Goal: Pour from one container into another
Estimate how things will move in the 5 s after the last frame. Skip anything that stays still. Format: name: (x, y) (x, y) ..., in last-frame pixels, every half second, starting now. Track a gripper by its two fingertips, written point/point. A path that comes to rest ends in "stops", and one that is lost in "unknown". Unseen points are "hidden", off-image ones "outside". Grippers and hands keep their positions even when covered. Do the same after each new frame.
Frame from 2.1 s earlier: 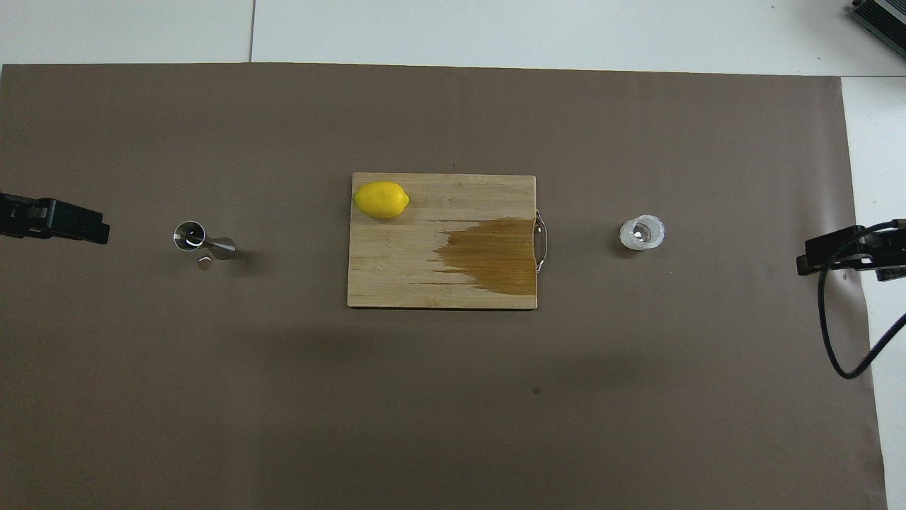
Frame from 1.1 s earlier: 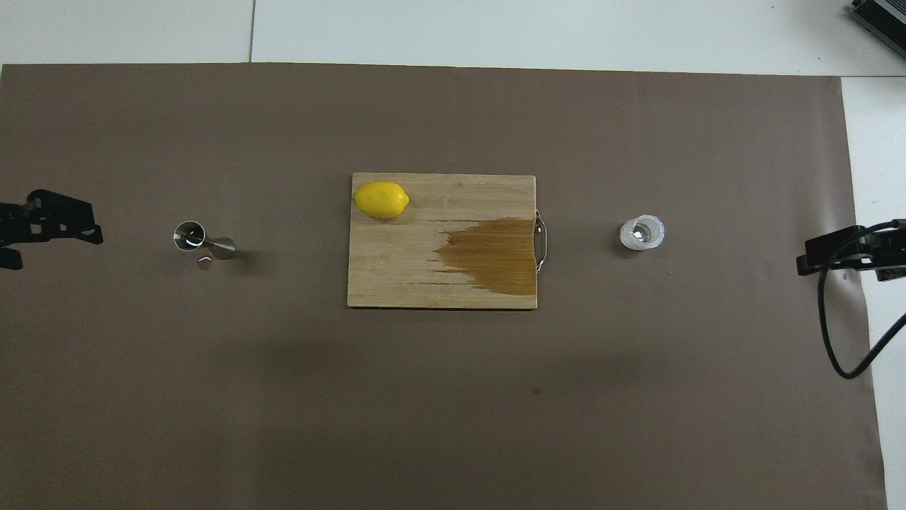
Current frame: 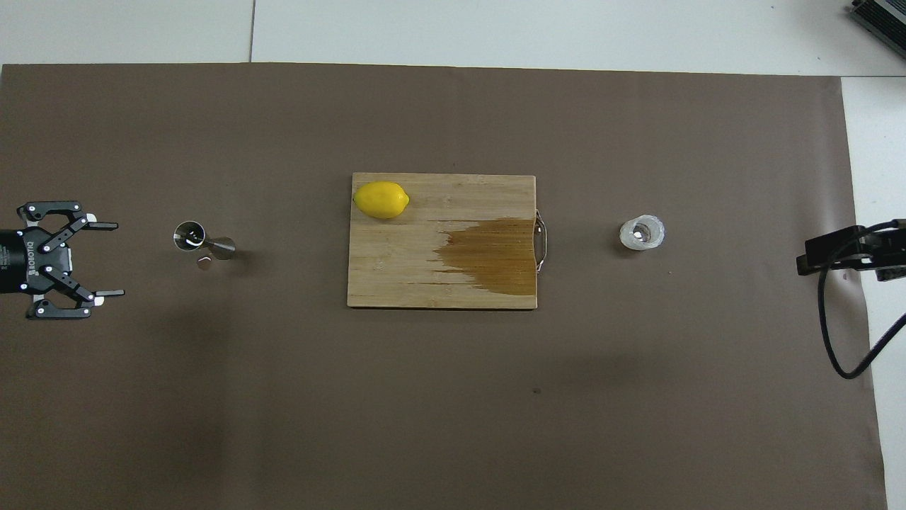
robot's left gripper: (111, 228)/(117, 289) (123, 224)/(151, 269) (149, 228)/(178, 269) (170, 221)/(200, 260) (178, 217)/(208, 257) (177, 219)/(208, 259) (179, 220)/(207, 256) (183, 222)/(208, 253) stops

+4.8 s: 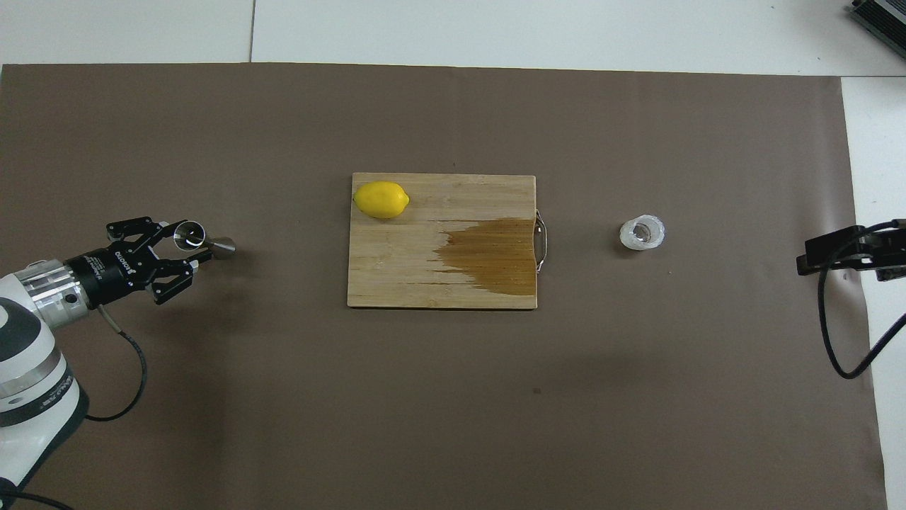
steel jigger: (202, 241) (203, 240) (205, 237) (222, 216) (280, 189) (376, 185) (458, 212) (493, 231) (502, 237) (504, 242) (504, 246)
robot's left gripper: (184, 223)/(206, 250) (188, 226)/(204, 246) (189, 225)/(205, 245) (195, 201)/(211, 223) (266, 166)/(282, 189) (362, 166)/(384, 186) (447, 197)/(470, 215) (485, 218)/(507, 235) (495, 226)/(518, 242) (495, 229)/(517, 245) (482, 224)/(525, 254)

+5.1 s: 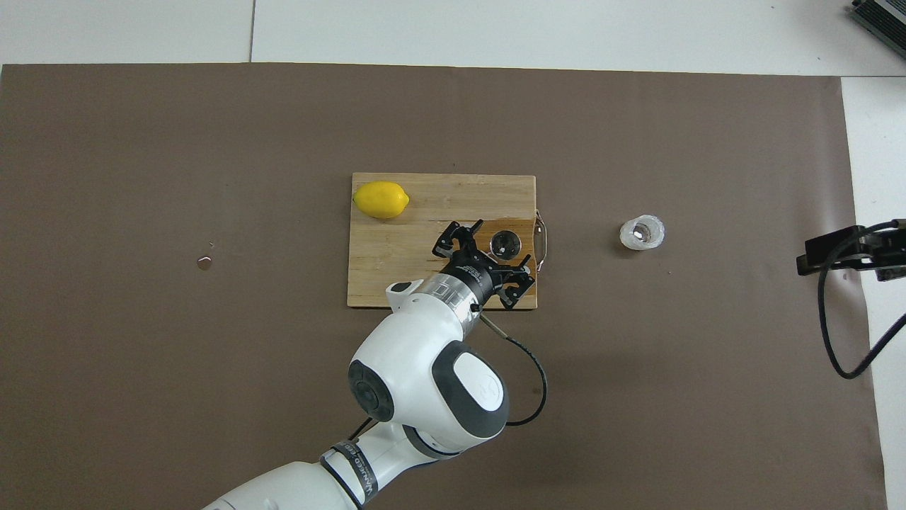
robot's left gripper: (481, 222)/(525, 253) (491, 205)/(536, 242) (461, 176)/(496, 226) (398, 167)/(411, 226) (348, 166)/(335, 225) (296, 169)/(254, 211) (227, 193)/(166, 211) (102, 211)/(29, 221) (89, 221)/(9, 228) (101, 237)/(23, 243) (101, 240)/(22, 246)
robot's right gripper: (880, 272)/(804, 267) (880, 272)/(804, 267) (880, 272)/(804, 267) (882, 273)/(807, 267) (884, 254)/(818, 280) (842, 225)/(804, 275) (754, 198)/(740, 248) (685, 192)/(676, 239) (660, 207)/(656, 253) (641, 209)/(638, 255) (636, 214)/(633, 260)

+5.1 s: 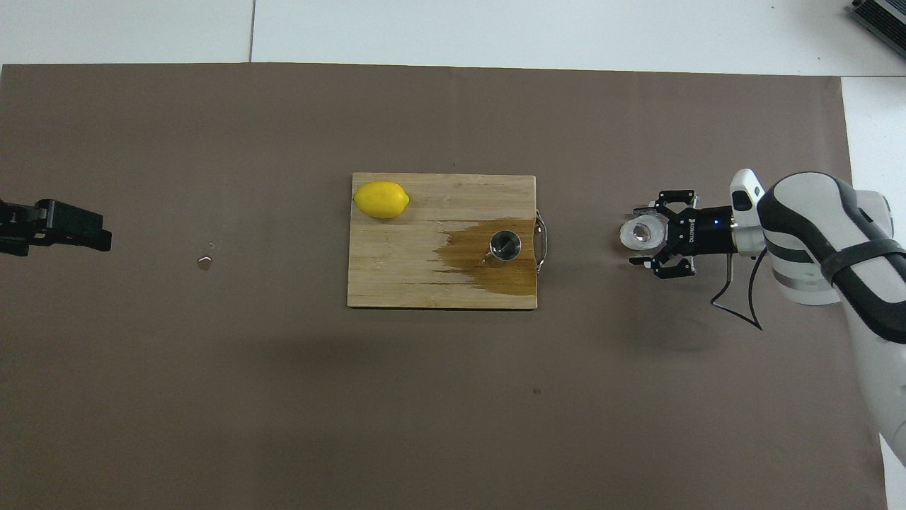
small clear cup: (641, 232) (636, 225) (630, 218) (607, 220) (568, 228) (543, 236) (532, 241) hidden hidden hidden hidden
robot's right gripper: (635, 214)/(631, 259) (626, 224)/(625, 247) (618, 211)/(615, 235) (600, 210)/(595, 236) (565, 223)/(558, 249) (550, 226)/(543, 254) (546, 223)/(541, 252) (544, 221)/(541, 250) (544, 221)/(542, 250) (538, 218)/(535, 246) (533, 219)/(531, 248)

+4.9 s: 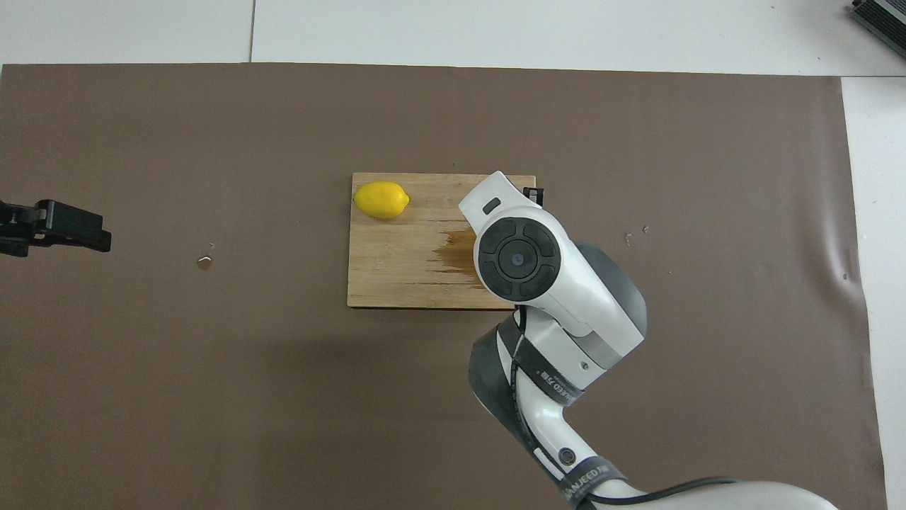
small clear cup: hidden hidden hidden hidden hidden (545, 210) (591, 196) (640, 195) (647, 214) (629, 229) (628, 234)
robot's right gripper: (533, 219)/(530, 248) (531, 220)/(528, 249) (531, 218)/(527, 247) (530, 216)/(525, 245) (533, 215)/(526, 244) (539, 206)/(530, 235) (593, 183)/(585, 212) (641, 183)/(632, 210) (633, 203)/(626, 229) (615, 216)/(608, 240) (616, 220)/(608, 247)

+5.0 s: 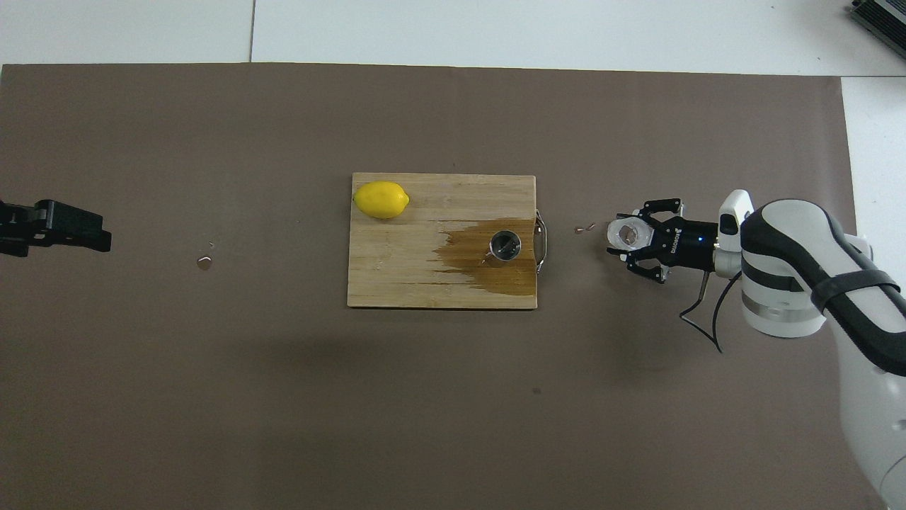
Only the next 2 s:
robot's right gripper: (616, 219)/(608, 248) (628, 209)/(615, 256) (673, 207)/(658, 258) (735, 243)/(700, 280) (789, 264)/(731, 275)

